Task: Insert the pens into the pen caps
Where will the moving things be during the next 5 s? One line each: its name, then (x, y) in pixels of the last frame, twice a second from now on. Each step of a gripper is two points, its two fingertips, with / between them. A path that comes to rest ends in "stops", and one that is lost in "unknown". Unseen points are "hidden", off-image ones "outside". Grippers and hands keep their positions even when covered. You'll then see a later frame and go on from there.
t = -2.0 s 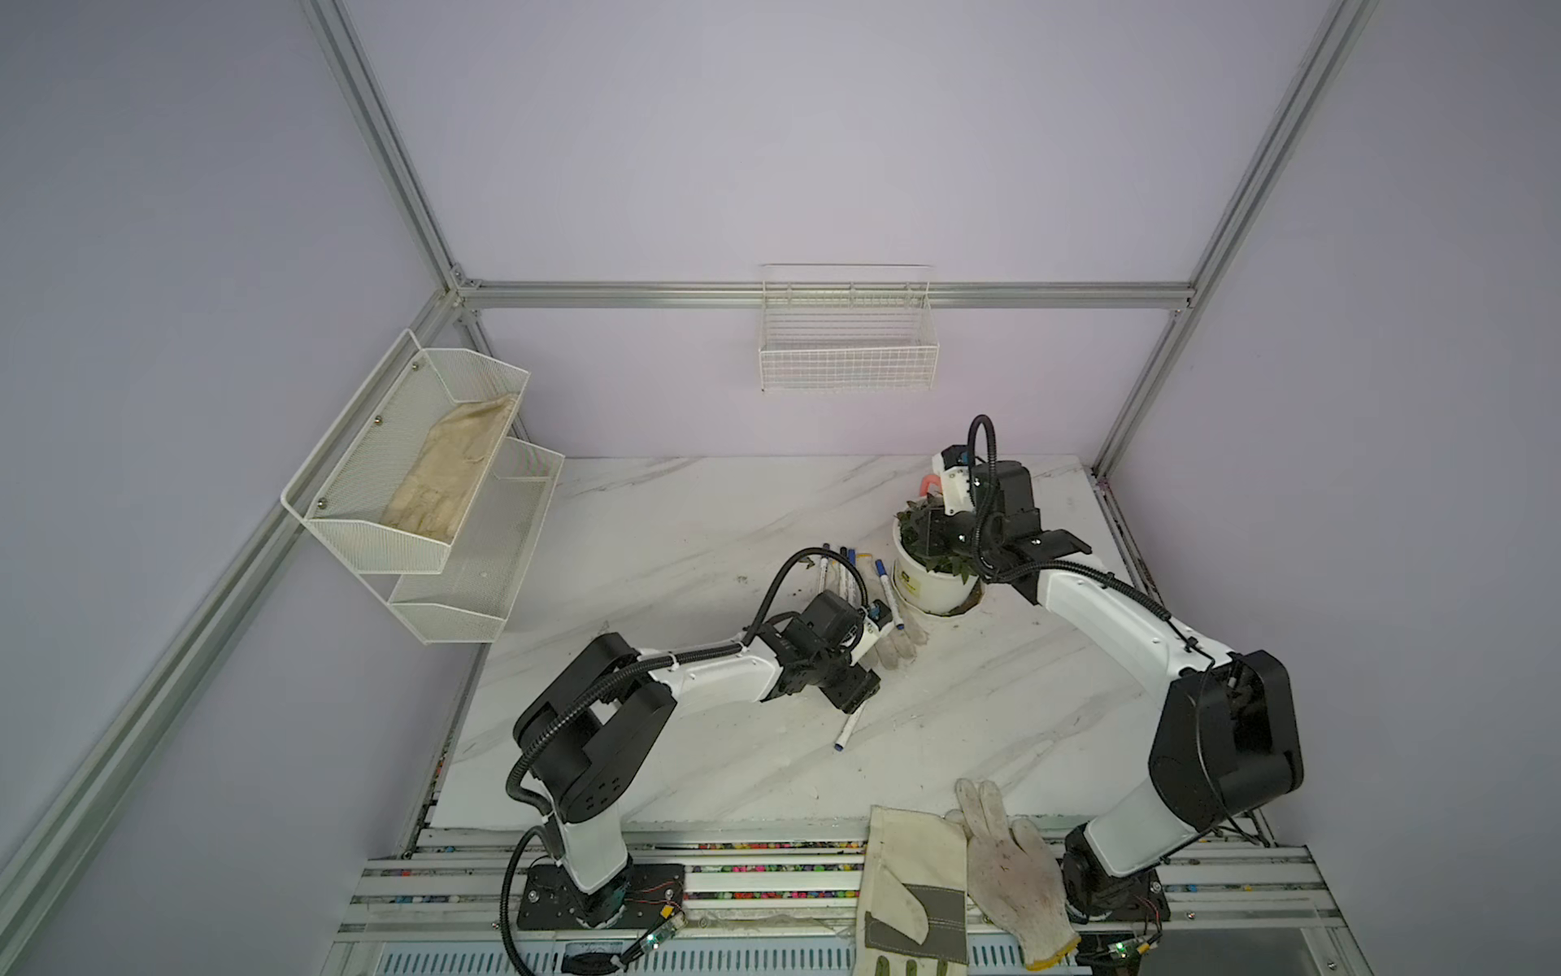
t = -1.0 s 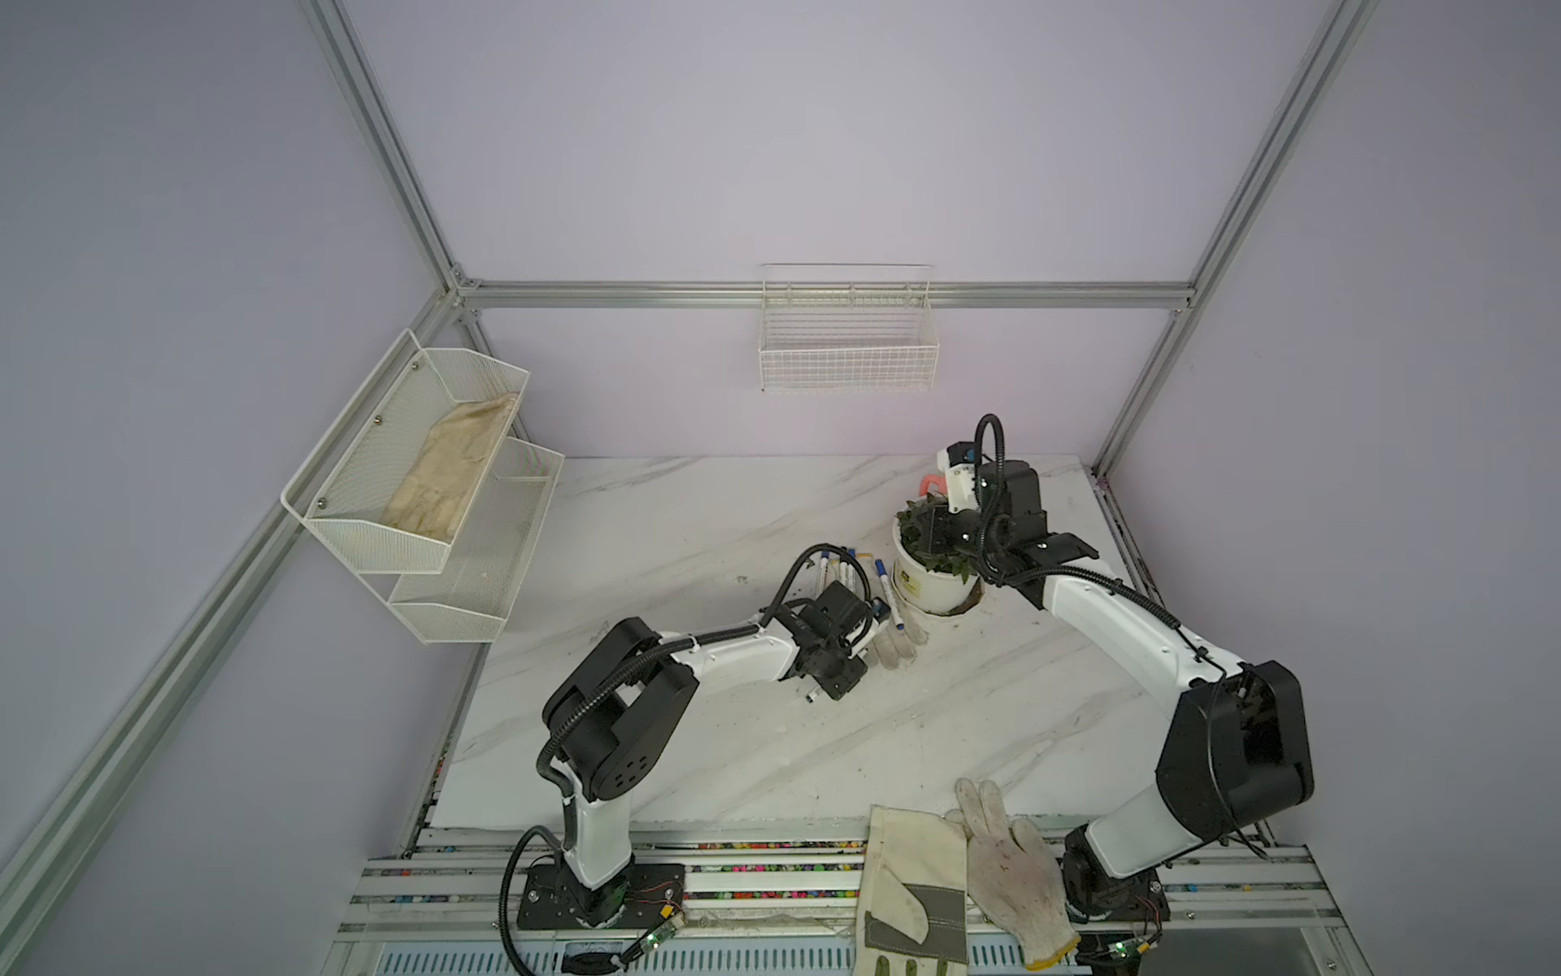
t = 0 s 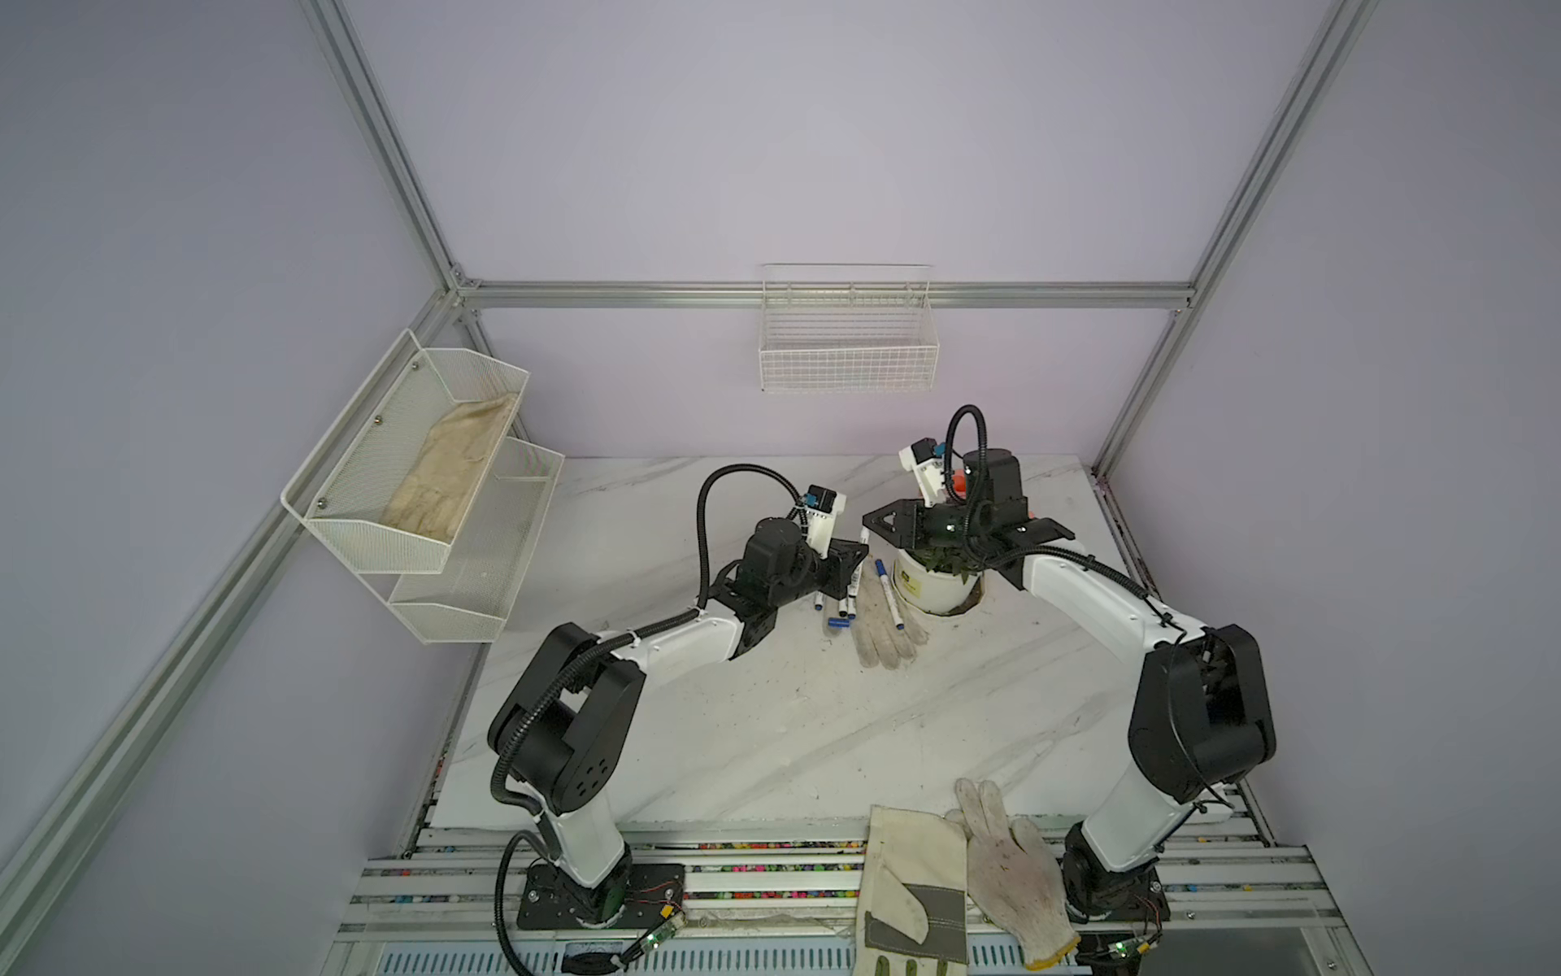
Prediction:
white marker pen: (856, 561) (856, 564) (856, 567) (858, 570) (848, 558) (798, 544) (773, 551) stops
blue pen cap: (837, 625) (837, 625) (837, 625) (837, 625) (837, 625) hidden (837, 625) hidden (861, 654) stops
robot's left gripper: (864, 549)/(866, 550) (866, 544)/(868, 545) (864, 553)/(873, 557) (867, 557)/(879, 562) (869, 556)/(872, 558) (792, 557)/(797, 557) (780, 564)/(785, 563) stops
robot's right gripper: (863, 519)/(873, 518) (859, 523)/(862, 523) (857, 524)/(861, 524) (857, 524)/(861, 524) (859, 522)/(863, 522) (823, 594)/(841, 585) (816, 612)/(831, 604) (819, 624)/(829, 619) (854, 637)/(862, 631) (855, 647)/(869, 638) (845, 650)/(861, 640)

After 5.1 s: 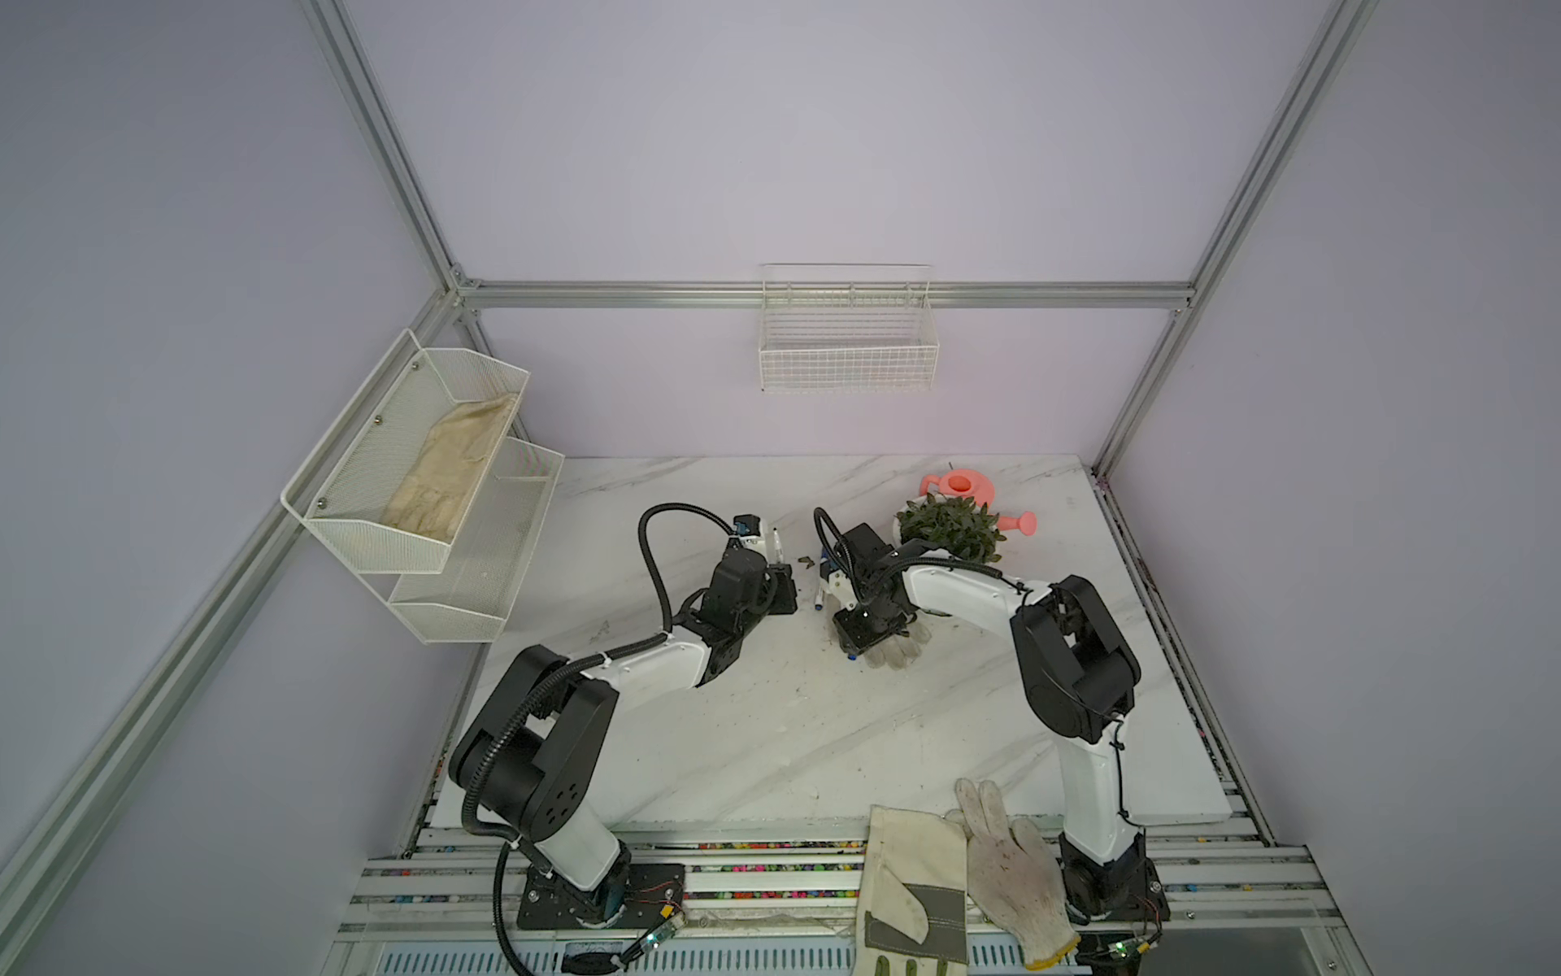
white marker pen: (776, 561) (776, 561) (776, 561) (795, 563) (818, 568) (846, 578) stops
blue pen cap: (851, 649) hidden hidden hidden (856, 555) (851, 539) stops
robot's left gripper: (784, 570)/(788, 570) (784, 570)/(788, 570) (785, 571)/(789, 571) (788, 571)/(792, 571) (840, 585)/(844, 587) (852, 589)/(856, 591) stops
robot's right gripper: (843, 648)/(859, 638) (840, 648)/(857, 636) (845, 649)/(858, 640) (845, 643)/(850, 639) (862, 492)/(867, 490) (842, 523)/(846, 522) (844, 521)/(848, 520) (844, 525)/(848, 524) (850, 522)/(853, 521) (852, 537)/(855, 536) (851, 538)/(854, 537)

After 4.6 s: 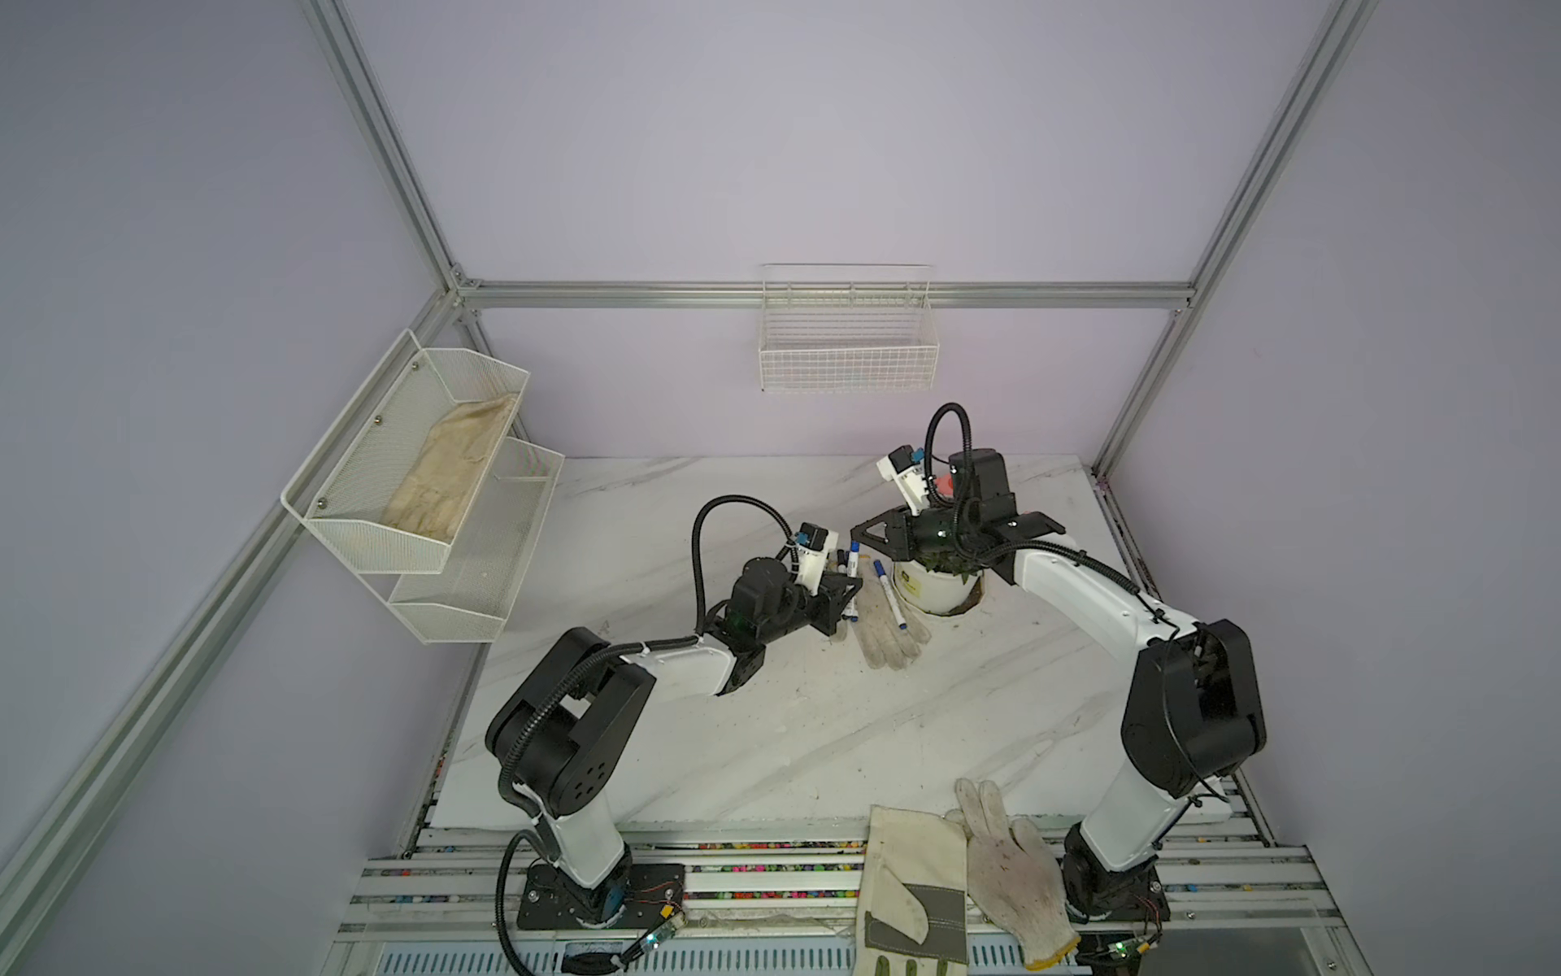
blue pen cap: (856, 542) (859, 539) (863, 533) (872, 517) (875, 516) (873, 520) (868, 522) (865, 523) (857, 527) (842, 531) (836, 527)
robot's left gripper: (855, 578)/(858, 580) (851, 578)/(855, 580) (861, 561)/(865, 563) (866, 552)/(870, 555) (866, 551)/(870, 554) (866, 553)/(870, 556) (866, 553)/(870, 556) (866, 554)/(870, 557) (854, 554)/(858, 557) (844, 566)/(848, 567) (837, 551)/(841, 552)
robot's right gripper: (852, 538)/(855, 536) (851, 539)/(854, 538) (852, 533)/(861, 529) (860, 508)/(875, 502) (859, 510)/(869, 506) (860, 517)/(869, 513) (854, 517)/(863, 513) (858, 512)/(864, 510) (844, 518)/(848, 516) (829, 533)/(834, 531) (831, 521)/(836, 518)

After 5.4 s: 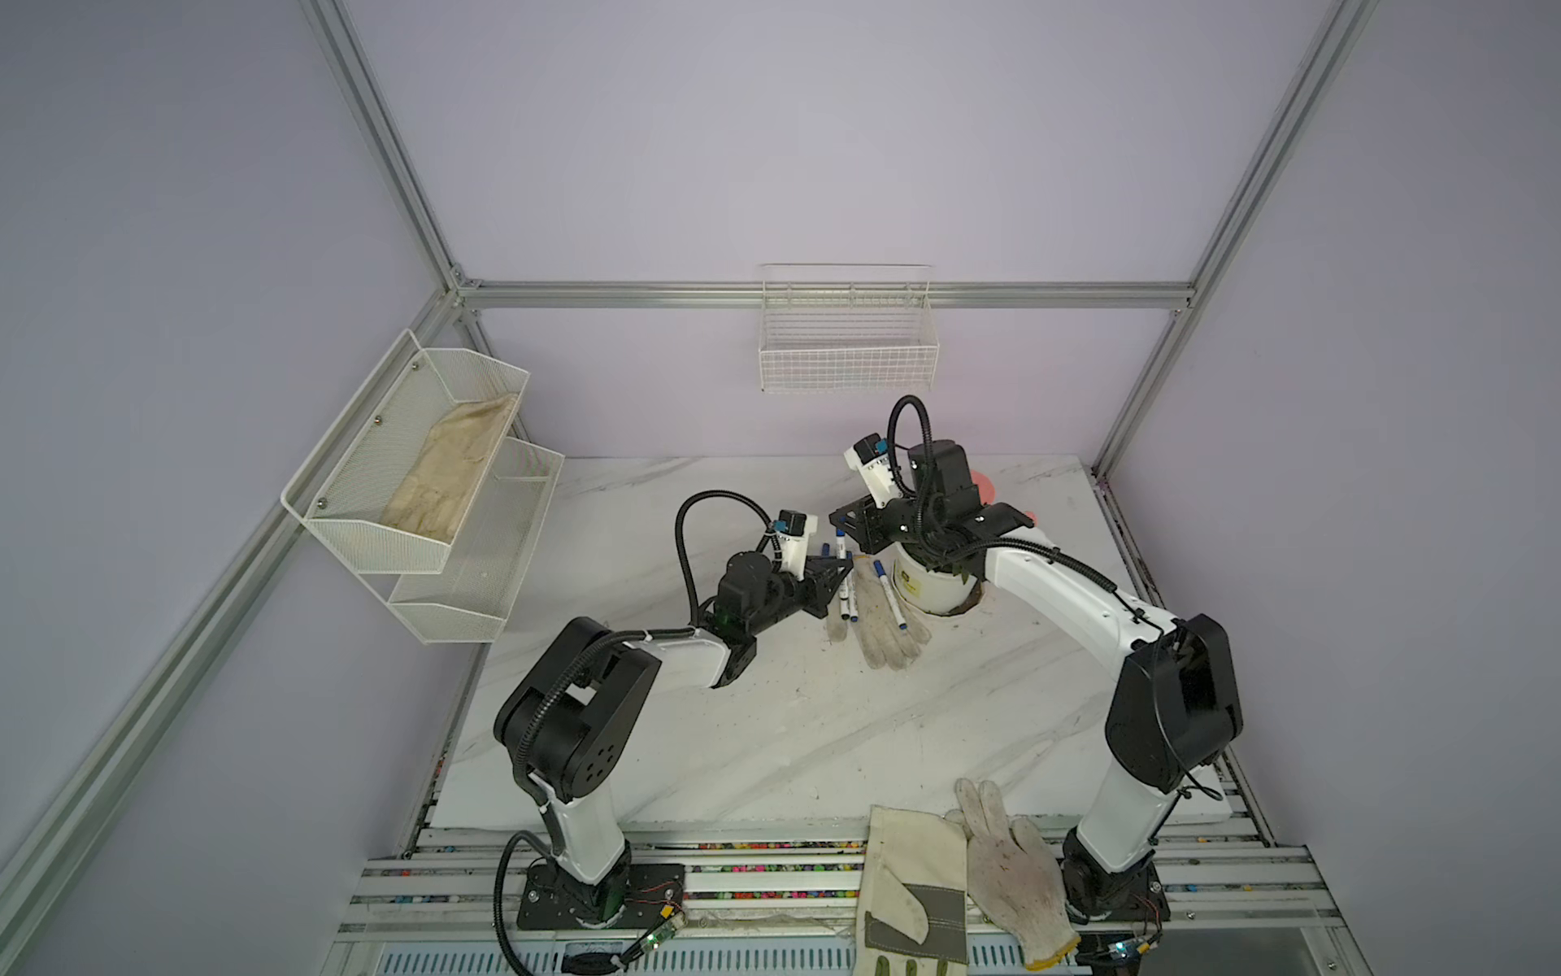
white marker pen: (842, 561) (829, 569) (835, 567) (842, 563) (842, 555) (846, 534) (850, 537) (856, 564) (867, 577) (876, 592) (872, 589)
blue pen cap: (842, 525) (832, 547) (837, 540) (844, 536) (843, 527) (841, 504) (843, 506) (853, 534) (863, 545) (871, 558) (873, 555)
robot's left gripper: (844, 556)/(848, 558) (832, 568)/(835, 569) (838, 564)/(841, 565) (844, 561)/(847, 562) (845, 553)/(848, 555) (858, 542)/(862, 543) (853, 526)/(857, 527) (871, 590)/(874, 591) stops
robot's right gripper: (837, 526)/(842, 523) (829, 541)/(835, 539) (839, 537)/(844, 535) (842, 536)/(848, 534) (844, 524)/(850, 522) (847, 509)/(853, 506) (884, 487)/(909, 482) (909, 482)/(934, 483) (911, 487)/(936, 488) (913, 487)/(937, 489) (901, 497)/(924, 498)

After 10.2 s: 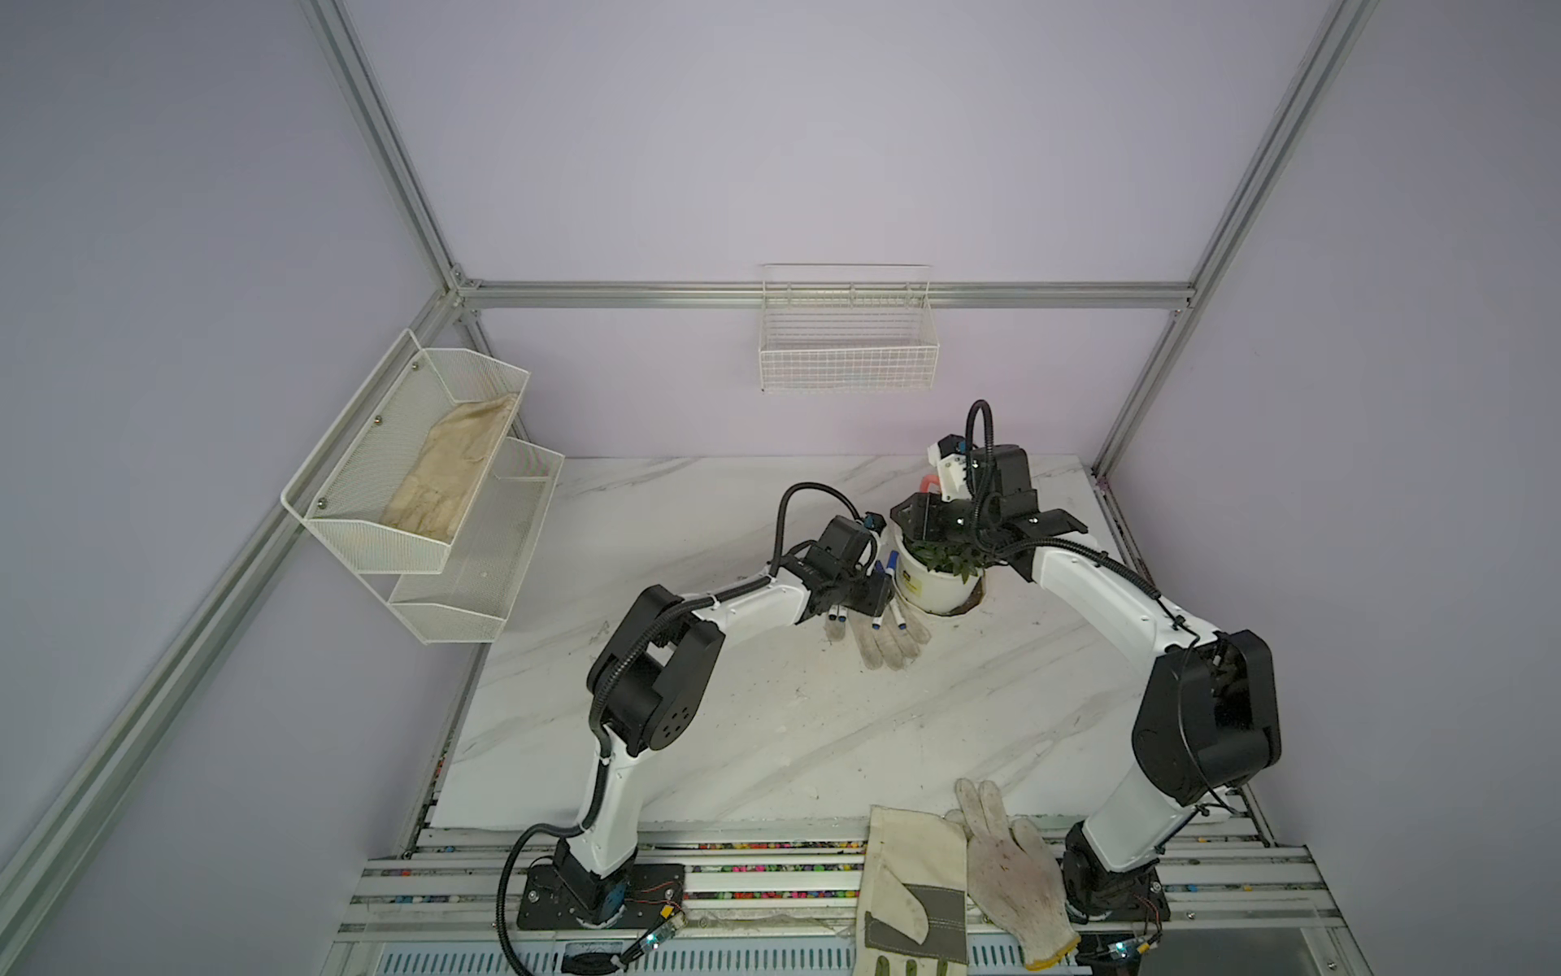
white marker pen: (883, 593) (856, 581) (843, 563) (830, 545) (824, 534) (828, 531) (834, 523) (854, 528) (854, 581) stops
blue pen cap: (893, 561) (878, 554) (865, 531) (852, 509) (845, 492) (843, 488) (841, 486) (859, 490) (849, 550) stops
robot's left gripper: (871, 586)/(893, 594) (862, 564)/(867, 564) (829, 544)/(834, 544) (830, 535)/(835, 536) (832, 522)/(838, 523) (836, 517)/(841, 518) (841, 530)/(858, 535) (776, 550)/(801, 549) (743, 575)/(769, 570) (743, 575)/(769, 570) (669, 569)/(701, 559)
robot's right gripper: (893, 511)/(913, 513) (884, 515)/(903, 516) (853, 521)/(870, 522) (839, 501)/(855, 506) (836, 498)/(848, 503) (835, 495)/(839, 498) (831, 498)/(834, 501) (858, 492)/(864, 493) (847, 555)/(854, 554) (850, 551)/(866, 549) (984, 480)/(1013, 486)

